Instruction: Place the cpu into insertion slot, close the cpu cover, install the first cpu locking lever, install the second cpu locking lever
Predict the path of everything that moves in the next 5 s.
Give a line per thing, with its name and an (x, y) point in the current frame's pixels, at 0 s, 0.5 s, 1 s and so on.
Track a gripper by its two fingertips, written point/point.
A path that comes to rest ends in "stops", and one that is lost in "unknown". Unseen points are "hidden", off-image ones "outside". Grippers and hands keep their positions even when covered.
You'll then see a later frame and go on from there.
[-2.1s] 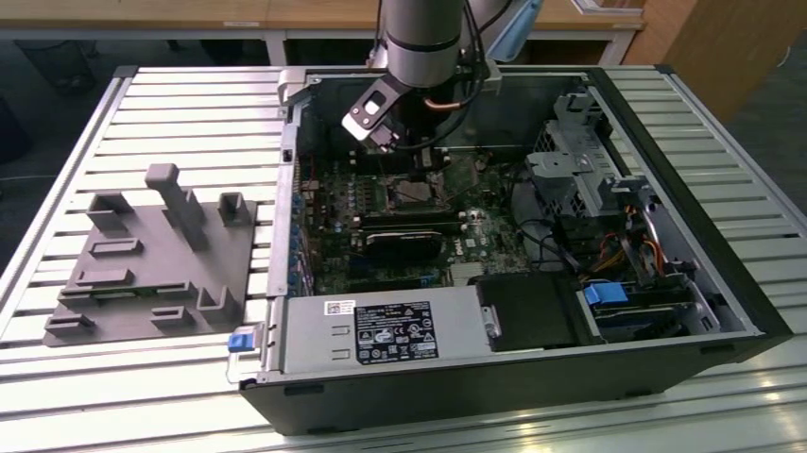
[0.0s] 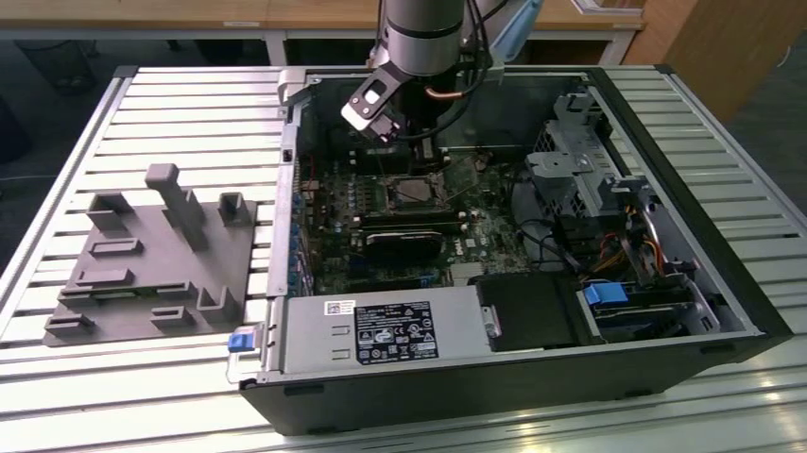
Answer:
gripper: (419, 183)/(419, 183) (419, 181)/(419, 180) (420, 175)/(419, 174) (420, 171)/(420, 171) (420, 173)/(420, 172) (423, 173)/(423, 173) (426, 173)/(426, 172) (429, 173)/(428, 172) (431, 172)/(431, 172) (435, 172)/(435, 172) (440, 172)/(440, 172)

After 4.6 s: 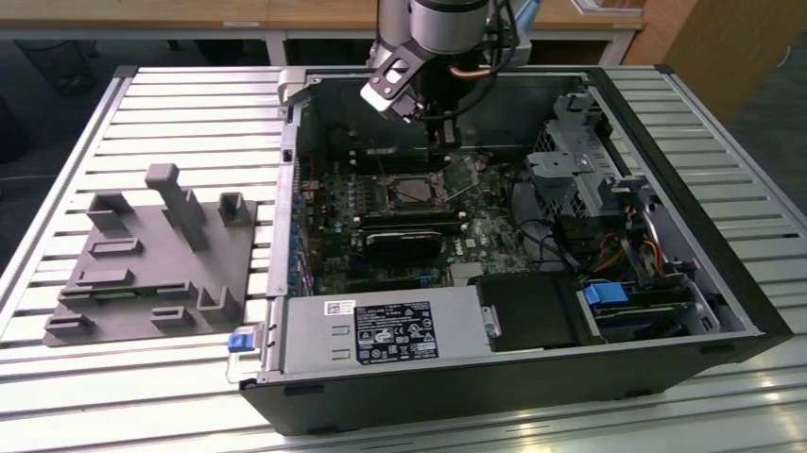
gripper: (436, 172)/(436, 172) (441, 172)/(441, 172) (448, 172)/(448, 171) (457, 172)/(457, 172) (458, 173)/(458, 173) (462, 173)/(462, 173) (465, 173)/(465, 173) (468, 174)/(468, 173) (470, 173)/(470, 173) stops

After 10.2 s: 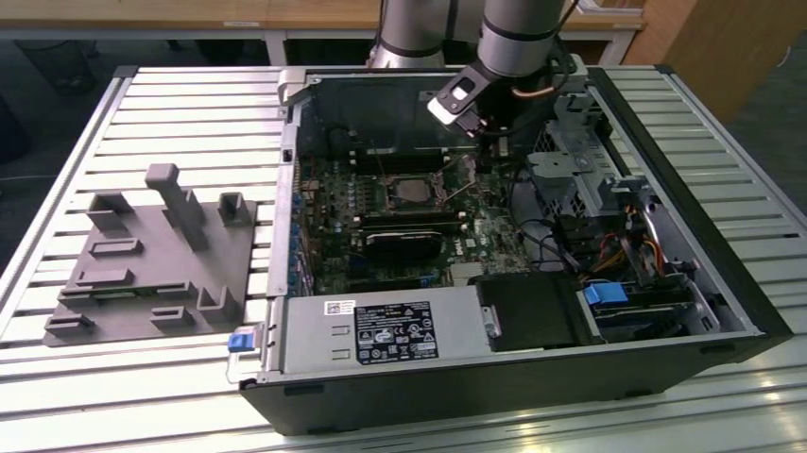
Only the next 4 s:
gripper: (481, 180)/(481, 180) (479, 180)/(479, 180) (476, 180)/(476, 180) (472, 181)/(472, 180) (468, 181)/(468, 180) (465, 181)/(465, 181) (461, 181)/(461, 181) (459, 181)/(459, 181) (453, 182)/(453, 182)

